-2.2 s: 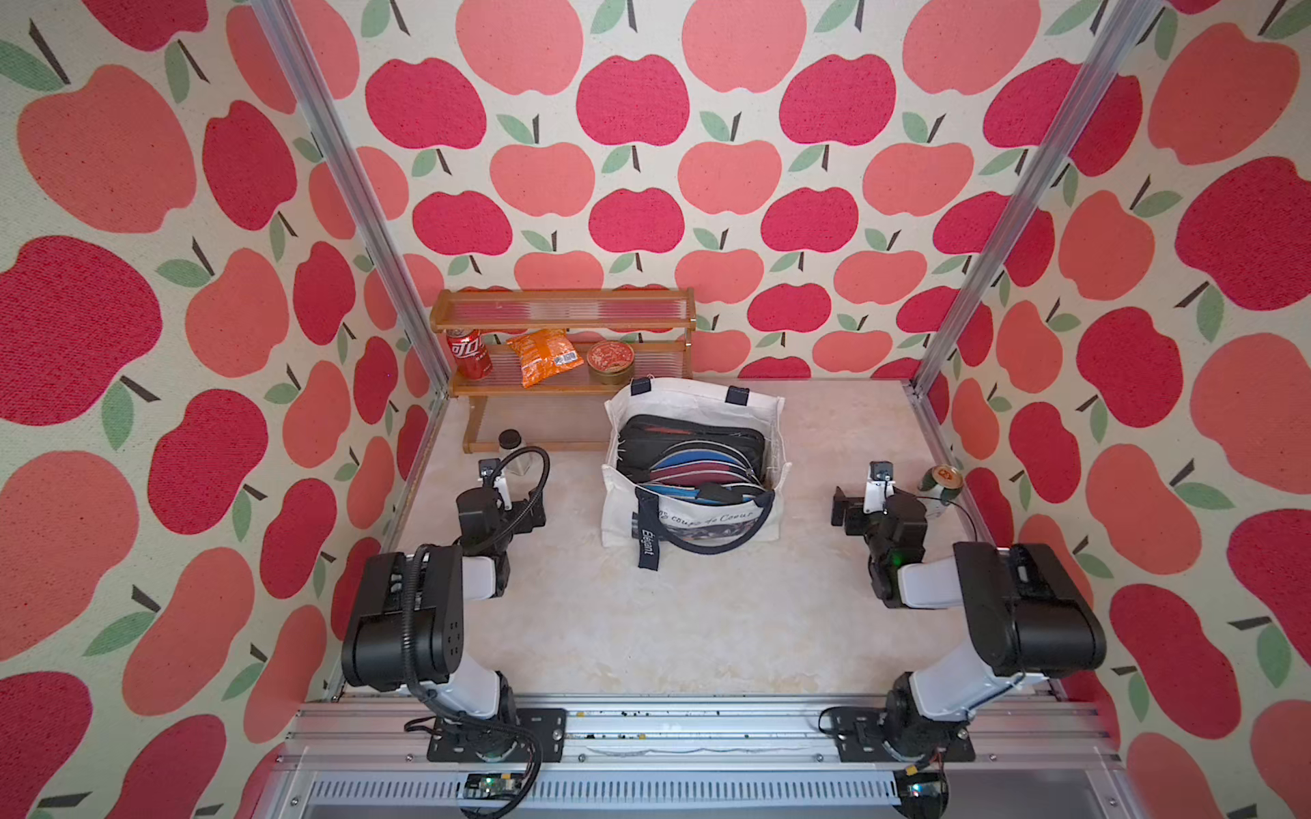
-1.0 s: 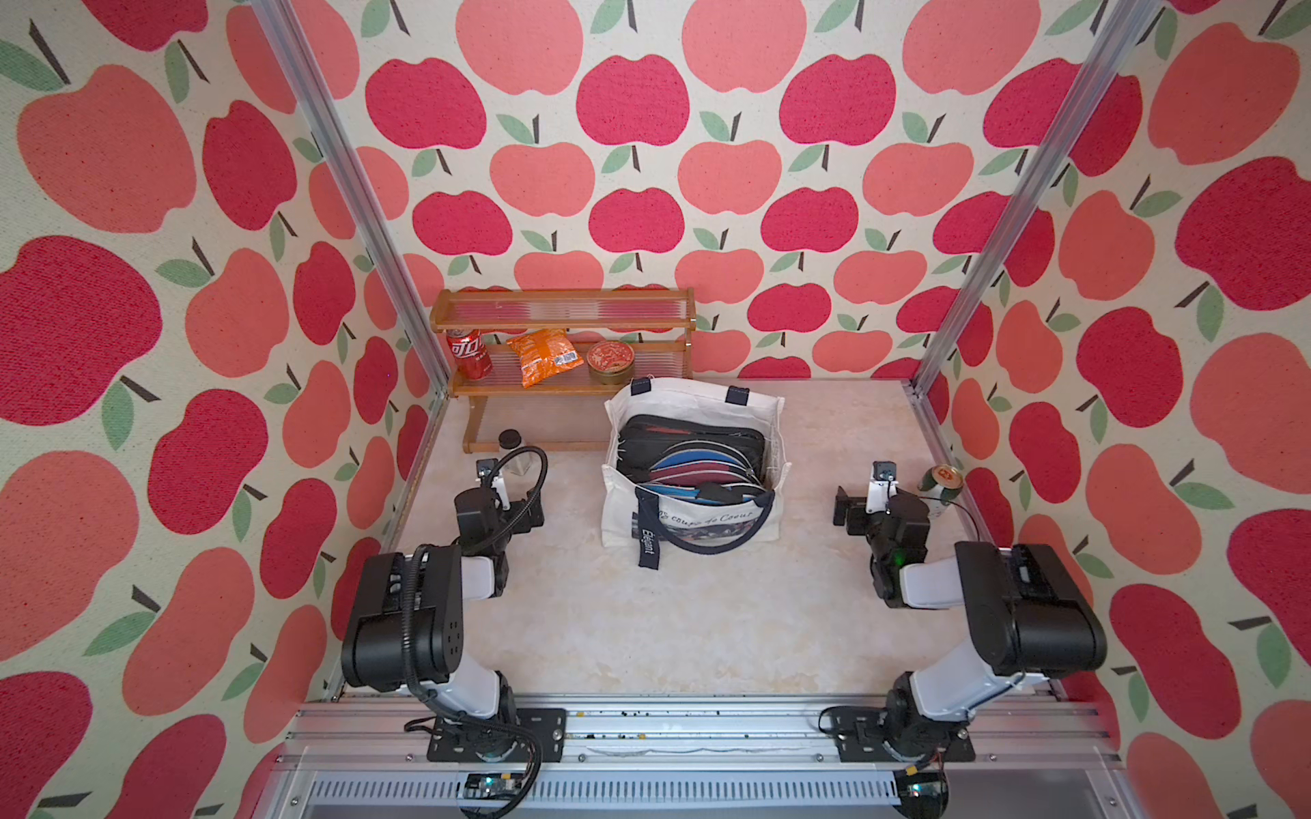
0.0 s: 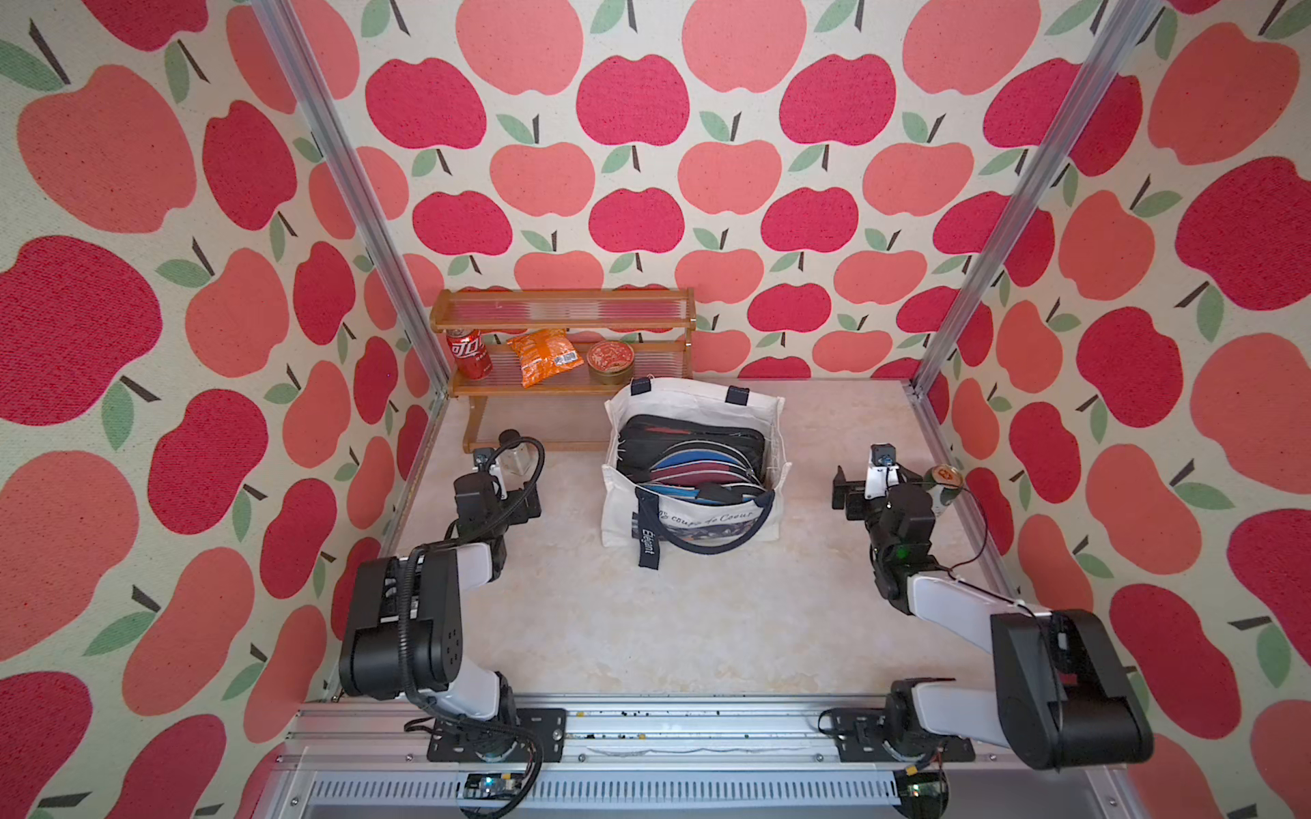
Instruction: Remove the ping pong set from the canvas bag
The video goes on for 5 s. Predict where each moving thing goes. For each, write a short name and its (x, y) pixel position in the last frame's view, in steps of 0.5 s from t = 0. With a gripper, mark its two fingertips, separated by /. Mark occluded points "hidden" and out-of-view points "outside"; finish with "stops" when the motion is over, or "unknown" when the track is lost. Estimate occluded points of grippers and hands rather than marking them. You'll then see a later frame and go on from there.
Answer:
robot's left gripper: (482, 491)/(531, 484) (477, 480)/(528, 464) (515, 448)/(567, 437) (588, 393)/(639, 412) (613, 387)/(657, 418) (634, 377)/(672, 415) (651, 374)/(681, 416) (674, 366)/(697, 409) (696, 377)/(703, 391) (694, 395)/(695, 397) (679, 400)/(680, 402)
robot's right gripper: (840, 469)/(894, 467) (854, 443)/(909, 452) (799, 411)/(849, 412) (756, 433)/(796, 432) (771, 433)/(772, 433) (761, 441)/(762, 440) (756, 448)/(757, 448) (749, 456)/(750, 456) (747, 456)/(749, 455) (753, 445)/(755, 445) (762, 407)/(763, 407)

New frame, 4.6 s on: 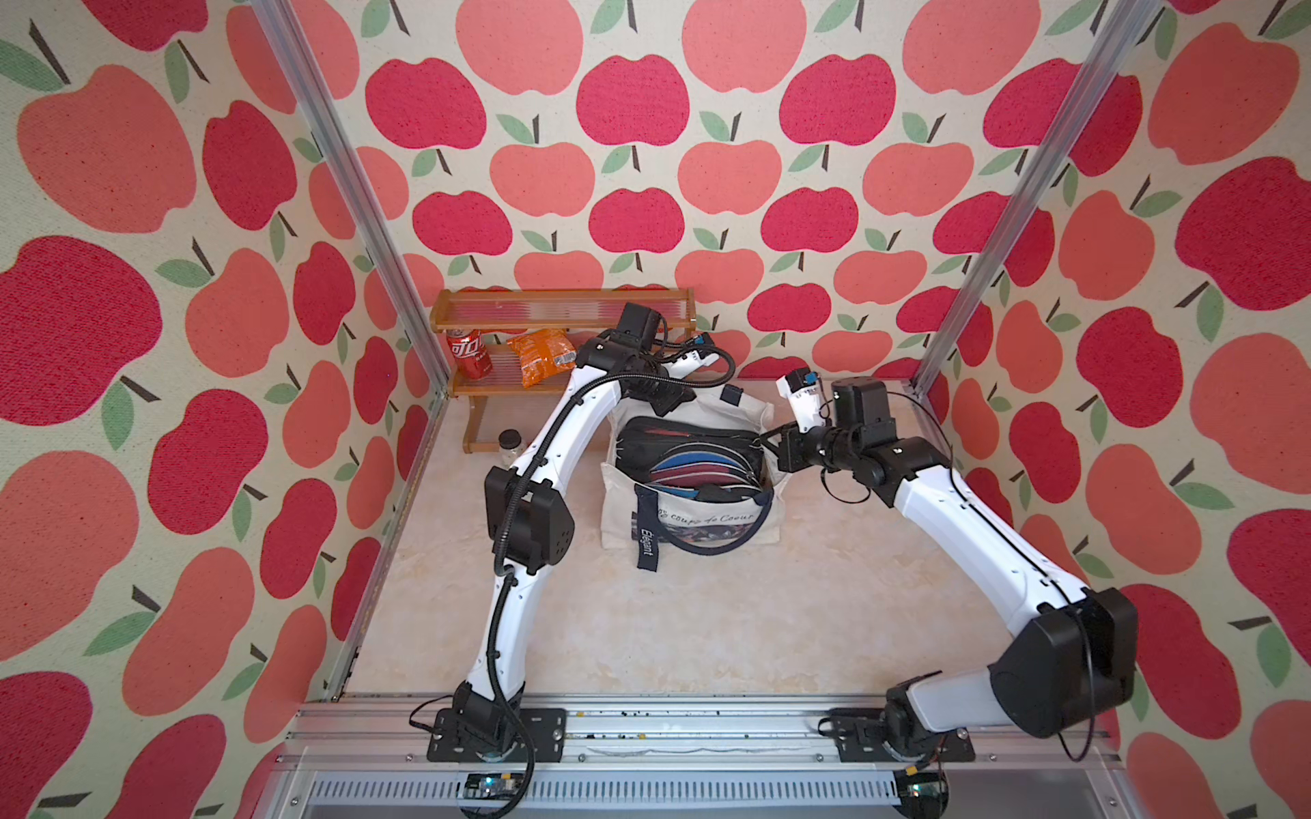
white canvas tote bag: (692, 469) (700, 467) (708, 465) (709, 465) (712, 465) (717, 465) (717, 466) (717, 466) (715, 471) (703, 484) (645, 509)
light blue paddle case: (690, 493) (723, 480) (752, 469) (753, 469) (756, 471) (760, 473) (761, 474) (762, 475) (761, 480) (750, 491) (692, 503)
maroon paddle case: (701, 477) (717, 465) (731, 455) (734, 455) (738, 456) (742, 459) (742, 460) (743, 462) (742, 467) (729, 479) (663, 497)
dark blue paddle case: (699, 461) (706, 454) (713, 448) (716, 448) (720, 450) (725, 453) (726, 453) (727, 454) (725, 459) (710, 472) (644, 492)
black zippered case: (688, 442) (687, 440) (686, 438) (689, 438) (693, 439) (697, 440) (697, 440) (698, 440) (696, 444) (682, 456) (617, 482)
robot's left gripper: (692, 395)/(693, 396) (675, 408)/(676, 409) (681, 425)/(682, 426) (684, 424)/(686, 424) (695, 429)/(697, 430) (699, 429)/(701, 430) (686, 407)/(713, 424) (668, 399)/(698, 416) (690, 412)/(692, 413) (683, 434)/(684, 434) (616, 461)/(618, 462)
robot's right gripper: (762, 438)/(763, 438) (753, 392)/(755, 392) (732, 349)/(757, 349) (788, 368)/(823, 379) (783, 438)/(808, 452) (789, 447)/(792, 448) (792, 450)/(794, 451) (792, 452)/(795, 454) (793, 454)/(796, 455) (784, 468)/(787, 469) (718, 478)/(720, 478)

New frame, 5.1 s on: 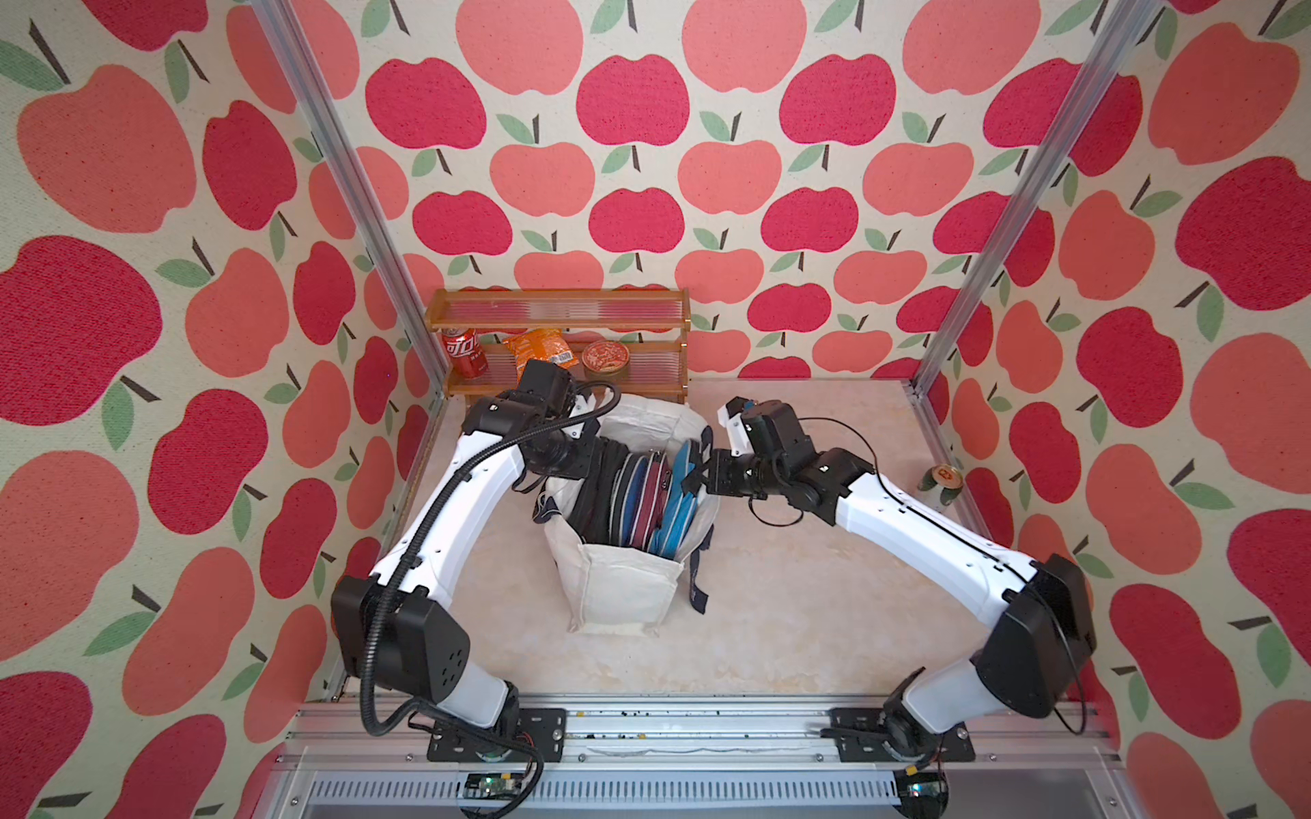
light blue paddle case: (676, 506) (678, 507) (679, 508) (676, 510) (676, 510) (676, 508) (676, 505) (677, 496) (681, 471) (679, 428) (695, 365)
maroon paddle case: (645, 502) (648, 503) (649, 504) (646, 505) (645, 506) (645, 504) (644, 503) (643, 496) (643, 484) (642, 476) (646, 473)
robot's right gripper: (697, 473)/(700, 473) (711, 434)/(741, 433) (688, 429)/(719, 425) (679, 467)/(709, 465) (679, 473)/(709, 471) (676, 469)/(703, 470) (676, 469)/(690, 470) (672, 454)/(687, 454) (669, 434)/(684, 432) (666, 390)/(681, 386) (674, 312)/(691, 308)

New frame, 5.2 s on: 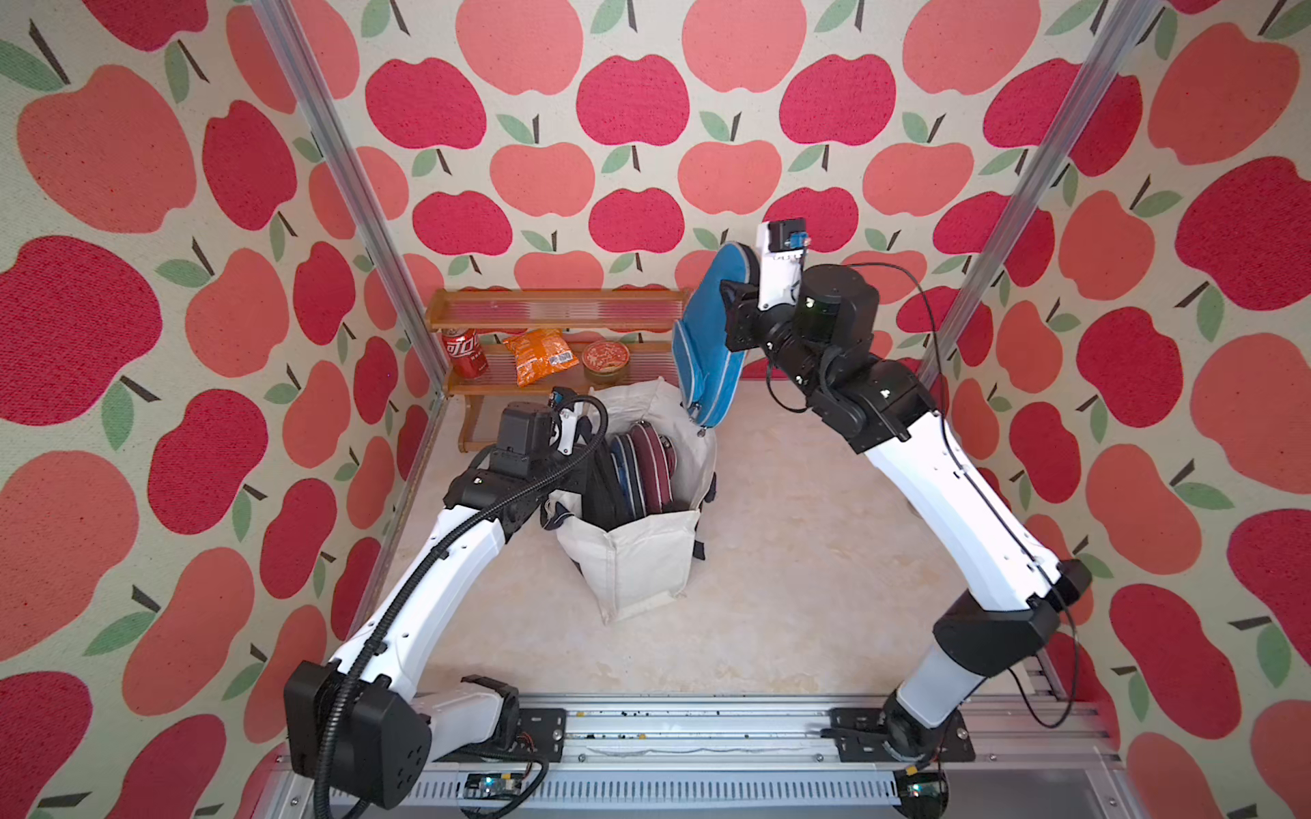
light blue paddle case: (711, 334) (834, 345) (789, 394) (770, 394) (757, 394) (750, 400) (750, 408) (751, 415) stops
robot's right gripper: (723, 282)/(741, 280) (884, 308)/(896, 315) (824, 350)/(831, 357) (805, 365)/(811, 372) (796, 372)/(799, 380) (791, 378)/(794, 386) (790, 393)/(796, 413) (788, 391)/(797, 429) (818, 382)/(838, 421) (699, 361)/(739, 364) (649, 418)/(684, 408)

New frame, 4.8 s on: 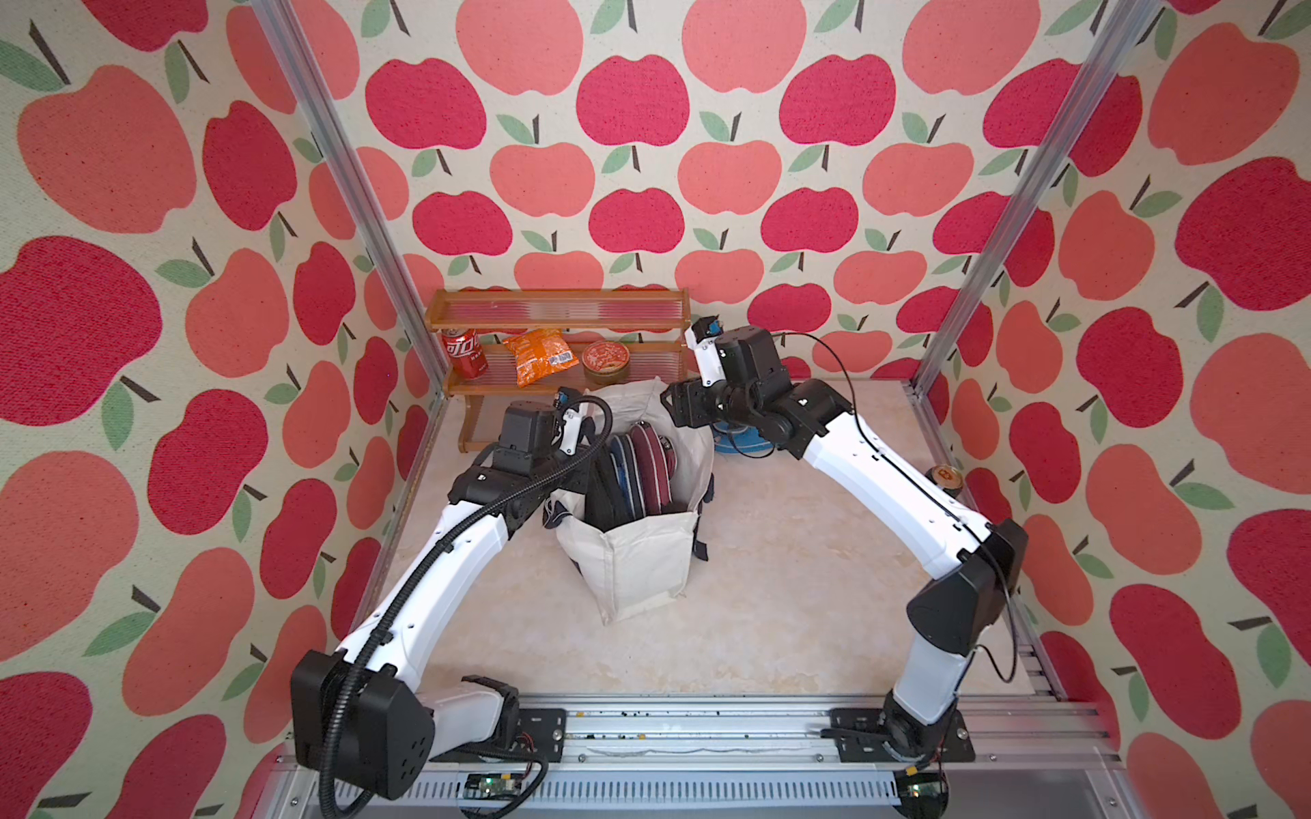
maroon paddle case: (649, 473) (649, 473) (651, 473) (653, 473) (654, 467) (656, 448) (660, 423) (684, 378) (760, 347) (834, 361) (828, 375)
dark blue paddle case: (627, 479) (627, 479) (627, 479) (627, 479) (627, 479) (630, 479) (640, 477) (662, 475) stops
robot's right gripper: (662, 398)/(698, 390) (640, 443)/(672, 433) (641, 450)/(666, 442) (645, 445)/(659, 441) (645, 444)/(652, 442) (656, 410)/(664, 408) (666, 380)/(675, 377) (698, 337)/(707, 335) (786, 310)/(796, 308) (849, 331)/(859, 331) (817, 360)/(825, 357)

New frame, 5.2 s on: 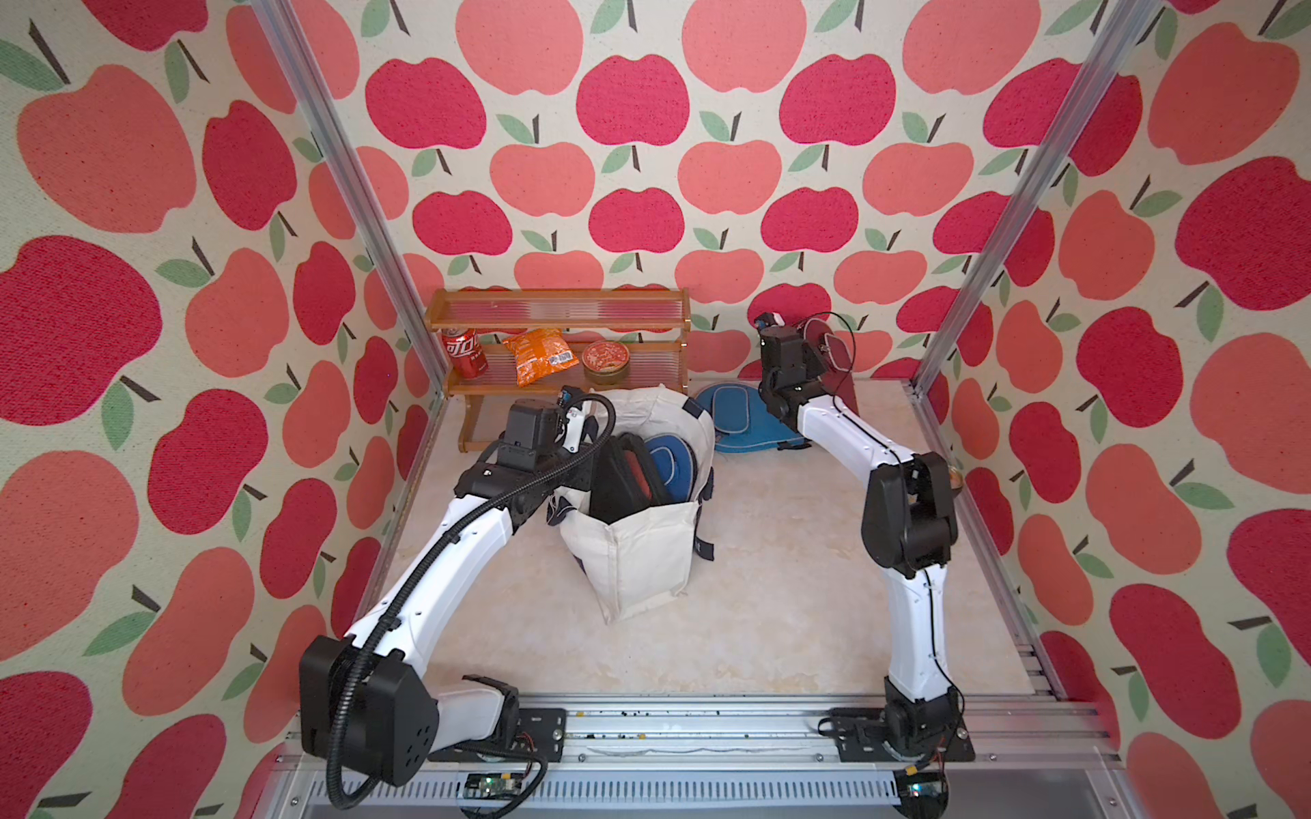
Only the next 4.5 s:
maroon paddle case: (826, 381) (852, 396) (858, 409) (862, 418) (865, 422) (866, 425) (868, 428) stops
robot's right gripper: (807, 351)/(814, 347) (826, 365)/(831, 361) (829, 382)/(833, 378) (836, 388)/(841, 384) (836, 396)/(842, 390) (831, 403)/(845, 391) (824, 409)/(844, 394) (822, 407)/(848, 391) (810, 376)/(847, 371) (809, 374)/(843, 387)

